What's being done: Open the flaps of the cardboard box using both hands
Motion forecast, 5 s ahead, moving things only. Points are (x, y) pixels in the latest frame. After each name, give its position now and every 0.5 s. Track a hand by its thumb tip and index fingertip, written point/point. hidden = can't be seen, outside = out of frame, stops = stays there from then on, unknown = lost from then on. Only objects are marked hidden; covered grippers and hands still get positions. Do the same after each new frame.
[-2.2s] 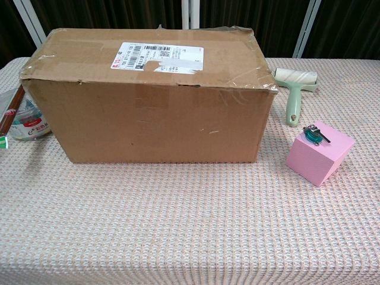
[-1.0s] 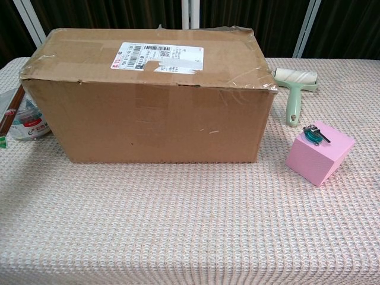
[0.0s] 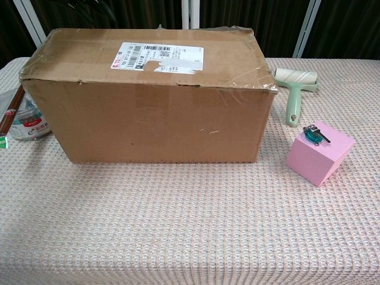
brown cardboard box: (152, 96) (152, 96) (152, 96) (152, 96) (152, 100) (152, 103) stops
right robot hand: outside outside outside outside outside outside (324, 39)/(321, 1) (256, 62)/(227, 5) (205, 80)/(163, 14) (200, 52)/(168, 8) outside

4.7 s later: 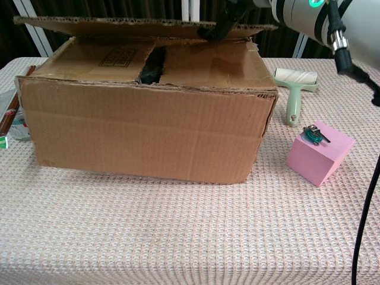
brown cardboard box: (152, 103) (152, 103) (152, 103) (152, 103) (152, 103) (152, 103) (152, 103) (159, 103) (168, 103) (172, 103) (172, 103)
right robot hand: (199, 32)/(172, 0) outside outside outside (203, 9)/(180, 22) (190, 31)/(159, 53) (181, 44)/(152, 72) (181, 37)/(165, 71) (189, 3)/(179, 42) outside outside

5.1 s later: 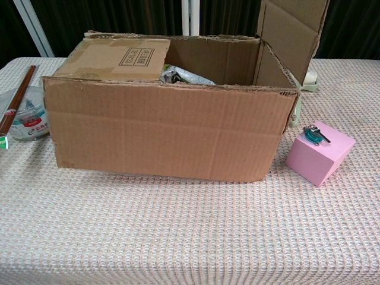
brown cardboard box: (172, 103) (172, 103) (172, 103) (172, 103) (172, 103) (172, 103) (172, 103) (151, 103) stops
left robot hand: outside outside outside (123, 14)/(122, 7) (206, 22)/(206, 18) (201, 53)/(196, 58) (178, 78)/(167, 68) (140, 36)/(133, 30) outside outside outside

